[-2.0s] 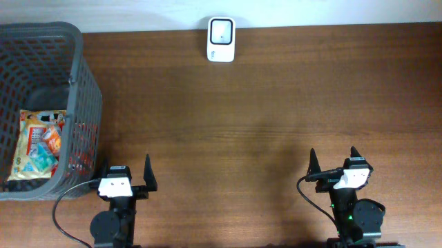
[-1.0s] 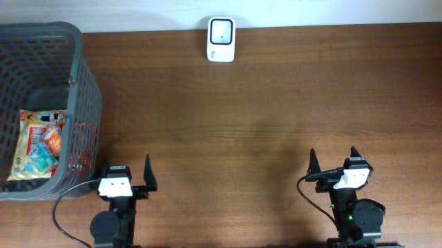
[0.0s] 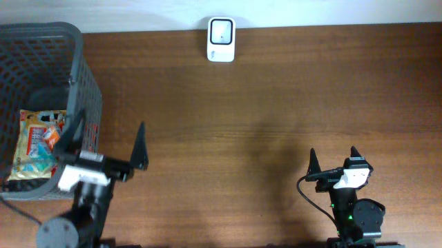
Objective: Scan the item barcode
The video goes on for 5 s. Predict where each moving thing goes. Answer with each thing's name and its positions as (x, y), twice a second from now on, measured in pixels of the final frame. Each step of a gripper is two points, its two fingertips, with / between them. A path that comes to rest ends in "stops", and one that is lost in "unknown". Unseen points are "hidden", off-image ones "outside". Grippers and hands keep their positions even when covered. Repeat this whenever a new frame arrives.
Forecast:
orange tissue pack: (53, 140) (53, 140) (53, 140) (53, 140) (53, 138) (52, 136) (28, 59) (229, 93) (249, 117) (253, 122) (253, 122)
teal tissue pack: (42, 158) (42, 158) (42, 158) (37, 160) (35, 162) (35, 163) (43, 165) (43, 165) (43, 165) (40, 164) (40, 126)
robot's left gripper: (82, 108)/(138, 120) outside/(49, 28) outside/(19, 86) (27, 141)/(42, 129) (22, 124)/(22, 124) (41, 134)/(58, 121) (16, 47)/(16, 47) (231, 81)/(231, 81) (235, 64)/(260, 67) (3, 100)/(20, 87) (37, 168)/(58, 158)

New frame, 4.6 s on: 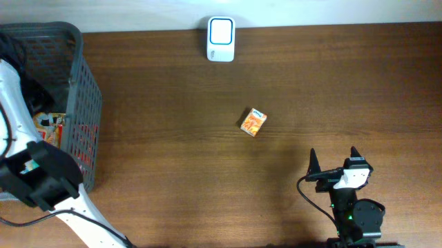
teal tissue pack: (39, 164) (40, 116) (42, 68) (120, 80) (231, 125) stops
large yellow printed packet: (37, 147) (37, 147) (37, 147) (37, 147) (37, 147) (37, 147) (37, 147) (37, 147) (43, 55) (194, 116) (201, 116)
red snack bag: (72, 141) (72, 141) (72, 141) (72, 141) (72, 141) (72, 141) (72, 141) (72, 141) (69, 130) stops
robot's left gripper: (23, 125)/(42, 112) (32, 172)/(48, 162) (19, 129)/(20, 129) (209, 82)/(210, 82) (232, 97)/(253, 98) outside/(11, 83) (35, 141)/(57, 131) (50, 143)/(50, 143) (39, 43)/(39, 43) (203, 98)/(203, 98) (72, 24)/(115, 4)

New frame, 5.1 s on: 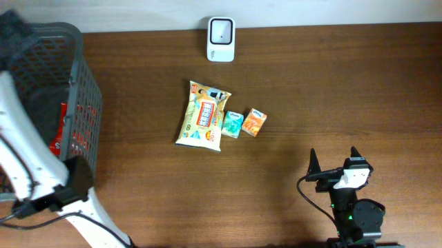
red snack bag: (69, 130) (65, 128) (118, 120) (238, 105) (275, 106) (273, 110) (273, 110) (274, 110) (284, 108) (306, 118) (307, 124)
robot's left gripper: outside/(21, 31) (50, 138)/(75, 121) outside (259, 54)/(259, 54) (202, 57)/(237, 60) (120, 54)/(158, 47) stops
robot's right gripper: (314, 150)/(351, 148) (314, 150)/(351, 148) (314, 150)/(351, 148) (314, 150)/(351, 148) (314, 150)/(351, 148) (296, 166)/(328, 141) (264, 92)/(285, 89) (251, 101)/(277, 97) (269, 62)/(269, 62) (346, 92)/(362, 103) (275, 113)/(284, 118)

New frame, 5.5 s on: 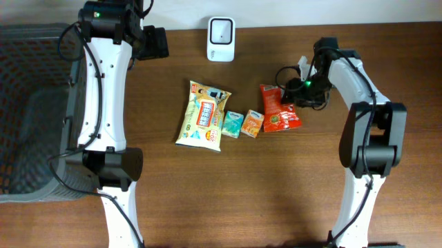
orange tissue pack: (252, 123) (252, 123) (260, 118) (255, 112) (244, 100) (250, 118) hidden hidden hidden hidden (436, 111)
red snack bag: (279, 109) (281, 115) (286, 117) (288, 115) (292, 115) (309, 122) stops
robot's right gripper: (281, 101)/(296, 104) (260, 115)/(277, 115) (259, 120)/(271, 119) (247, 111)/(259, 110) (246, 103)/(246, 103) (253, 115)/(267, 117) (252, 96)/(253, 96) (237, 35)/(237, 35) (225, 27)/(226, 27) (396, 46)/(397, 47) (441, 86)/outside

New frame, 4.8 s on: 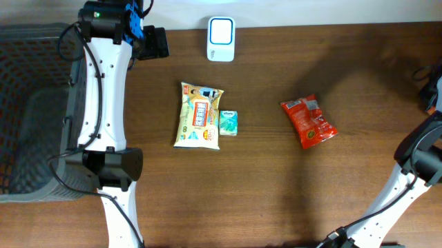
orange tissue pack: (433, 106) (440, 118) stops
teal tissue pack: (229, 123) (229, 123) (229, 123) (247, 124) (242, 122) (240, 118) (234, 116) (222, 97) (227, 64) (246, 35) (230, 22)
robot's right gripper: (439, 106)/outside (291, 75)/(311, 80) (231, 126)/(236, 127) (237, 128)/(248, 122) (232, 112)/(232, 112) (238, 109)/(239, 110) (241, 117)/(249, 119) (229, 95)/(229, 95) (224, 71)/(224, 71) (266, 15)/(266, 15) (272, 20)/(272, 20)

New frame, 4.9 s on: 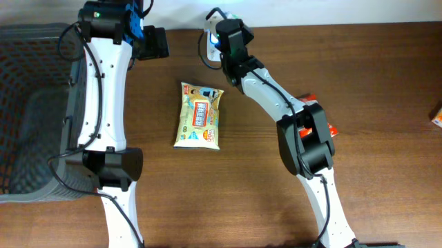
teal tissue pack: (230, 22) hidden hidden (431, 114) (431, 114) (431, 114) (431, 114) hidden (432, 116) stops
large yellow printed packet: (199, 116) (199, 116) (199, 116) (199, 116) (199, 116) (199, 116) (199, 116) (199, 116) (199, 116) (199, 115) (265, 89)
red snack bag: (309, 122) (309, 122) (309, 122) (293, 116) (278, 115) (261, 93) (257, 42) (404, 68) (413, 99) (415, 105) (415, 105)
robot's right gripper: (235, 21)/(235, 21) (424, 101)/outside (309, 115)/(336, 119) (332, 94)/(332, 94) (260, 90)/(285, 85) (267, 81)/(268, 81) (224, 37)/(225, 38) (424, 80)/(425, 80) (299, 64)/(319, 73) (202, 132)/(211, 133) (286, 96)/(286, 96)

